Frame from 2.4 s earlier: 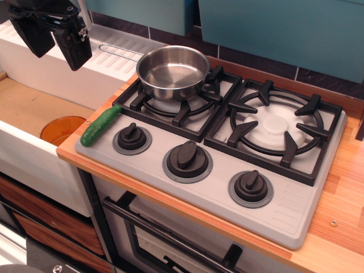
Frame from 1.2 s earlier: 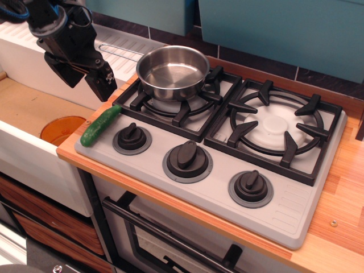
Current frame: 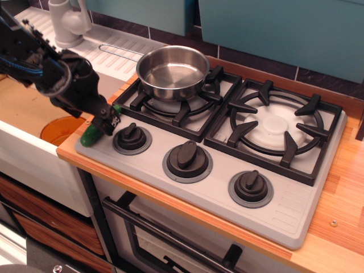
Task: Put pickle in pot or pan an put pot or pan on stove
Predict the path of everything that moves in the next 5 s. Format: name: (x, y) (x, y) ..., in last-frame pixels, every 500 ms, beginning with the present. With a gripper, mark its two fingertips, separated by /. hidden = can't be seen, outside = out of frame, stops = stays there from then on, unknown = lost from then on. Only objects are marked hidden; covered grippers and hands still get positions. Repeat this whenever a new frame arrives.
green pickle: (101, 126) (100, 128) (89, 118) (78, 55) (115, 38) (143, 47) (158, 62) (167, 73) (170, 77) stops
black robot gripper: (78, 118)/(109, 135) (89, 125)/(108, 136) (81, 115)/(96, 125) (68, 55)/(87, 63) (106, 40)/(125, 47) (135, 50)/(153, 55) (150, 59)/(172, 63) (150, 65)/(181, 71) (140, 67)/(181, 74) (145, 69)/(189, 76) (161, 73)/(208, 80)

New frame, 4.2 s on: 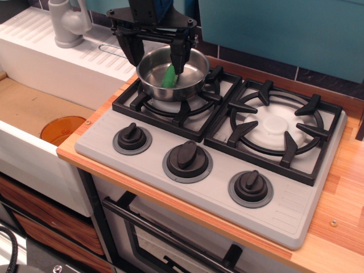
green pickle: (170, 77) (170, 77) (170, 77) (170, 77) (170, 77) (165, 77) (161, 76) (179, 80) (171, 84) (167, 83) (197, 58)
steel pot with wire handle: (172, 73) (172, 73) (172, 73) (172, 73) (172, 73) (172, 73) (172, 73) (169, 77) (170, 82) (179, 79) (212, 53)
black robot gripper: (136, 66)/(179, 74) (152, 71)/(197, 78) (167, 75)/(215, 82) (173, 73)/(218, 80) (179, 65)/(220, 72) (176, 79)/(215, 85) (180, 89)/(214, 95) (193, 90)/(209, 96) (200, 90)/(213, 94) (214, 84)/(227, 87) (250, 59)/(263, 62)

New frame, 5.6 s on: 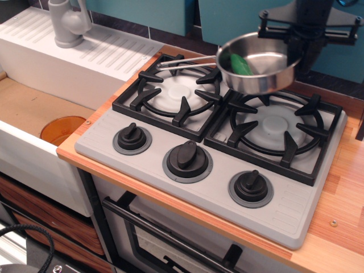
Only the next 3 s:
green pickle: (242, 68) (243, 88) (251, 98) (257, 102) (261, 102) stops
steel pot with wire handle: (257, 63) (256, 82) (259, 94) (260, 98) stops
black robot gripper: (292, 69)/(304, 74) (288, 88)/(303, 92) (279, 102)/(309, 108) (275, 101)/(318, 107) (275, 90)/(327, 98) (267, 88)/(322, 95) (259, 90)/(315, 97)

